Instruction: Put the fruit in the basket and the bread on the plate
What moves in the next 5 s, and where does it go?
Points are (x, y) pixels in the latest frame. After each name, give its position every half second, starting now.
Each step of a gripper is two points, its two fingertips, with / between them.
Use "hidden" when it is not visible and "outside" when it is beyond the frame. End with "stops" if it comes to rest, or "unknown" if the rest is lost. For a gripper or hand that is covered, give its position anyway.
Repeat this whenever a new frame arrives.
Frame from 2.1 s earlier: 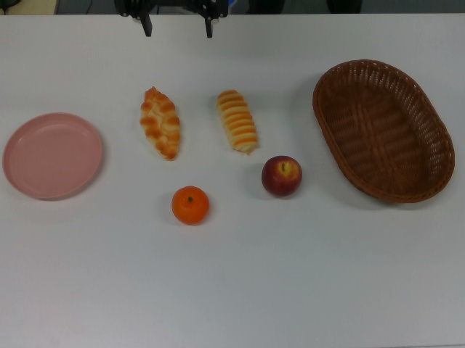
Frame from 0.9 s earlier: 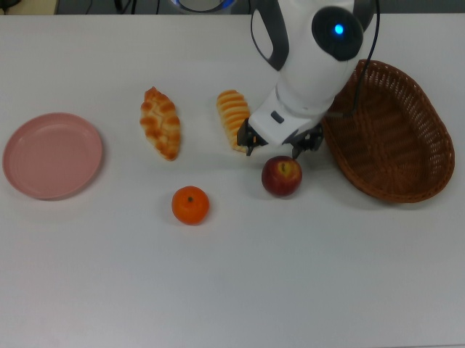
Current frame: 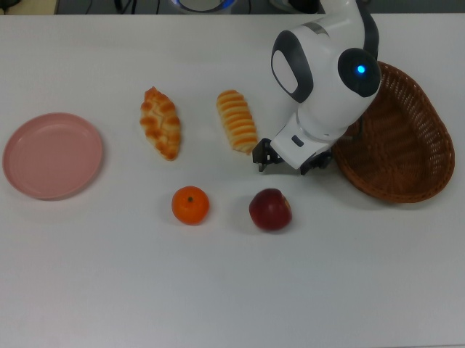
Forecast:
red apple: (270, 210) (287, 209) (286, 199) (285, 207) (339, 178) (382, 130) (352, 122) (367, 130) (385, 122) stops
striped bread roll: (238, 122) (238, 122) (238, 122) (238, 122) (238, 122) (238, 122) (238, 122) (238, 122) (238, 122) (222, 124) (152, 117)
gripper: (264, 169)/(303, 172) (265, 181)/(307, 186) (267, 192)/(310, 196) (268, 205)/(302, 209) (317, 177)/(355, 180) (364, 124)/(402, 122) (320, 112)/(361, 113) (234, 101)/(275, 101) (227, 115)/(263, 113) (216, 134)/(241, 134) (149, 126)/(159, 128)

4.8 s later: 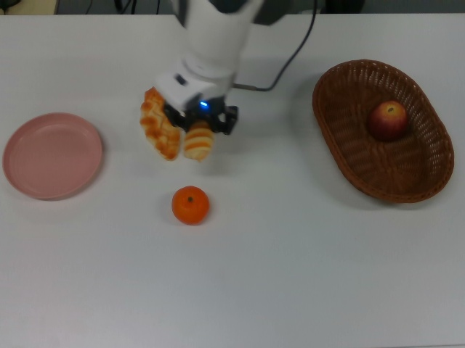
striped bread roll: (202, 125) (86, 105) (39, 143) (27, 136) (51, 152) stops
orange: (190, 205) (190, 205) (190, 205) (190, 205) (190, 205) (190, 205) (190, 205) (192, 207) (228, 193) (310, 161) (379, 131)
gripper: (188, 137)/(205, 139) (78, 119)/(88, 122) (33, 151)/(42, 156) (4, 129)/(38, 143) (22, 130)/(67, 145) (114, 158)/(160, 167) (165, 188)/(209, 194) (176, 208)/(218, 214) (192, 213)/(229, 219) (291, 166)/(331, 168) (362, 136)/(399, 134)

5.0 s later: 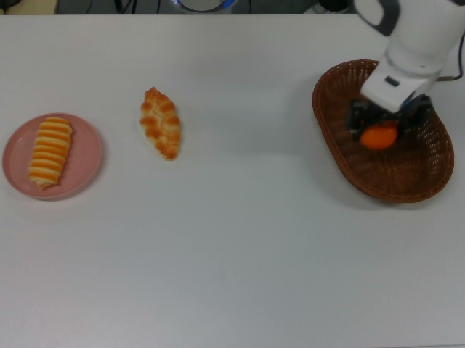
orange: (379, 131) (350, 125) (342, 116) (346, 129) stops
braided bread: (161, 123) (161, 123) (161, 123) (161, 123) (161, 123) (161, 124) (160, 126) (145, 140) stops
gripper: (362, 136)/(399, 134) (361, 131)/(406, 131) (248, 107)/(295, 112) (162, 117)/(207, 122) (142, 119)/(184, 120) (137, 122)/(177, 122) (143, 125)/(172, 127) (120, 130)/(127, 131) (79, 124)/(86, 125) (108, 120)/(139, 123) (135, 133)/(175, 136)

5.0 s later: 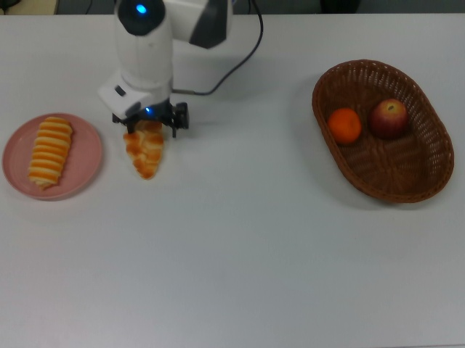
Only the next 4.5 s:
braided bread: (145, 140) (149, 149) (111, 153) (80, 151) (79, 156) stops
gripper: (135, 133)/(175, 136) (141, 151)/(171, 155) (111, 151)/(123, 154) (71, 146)/(83, 149) (69, 150)/(93, 156) (47, 139)/(92, 151) (99, 98)/(147, 101) (157, 66)/(207, 63) (143, 20)/(197, 19) (151, 23)/(205, 23)

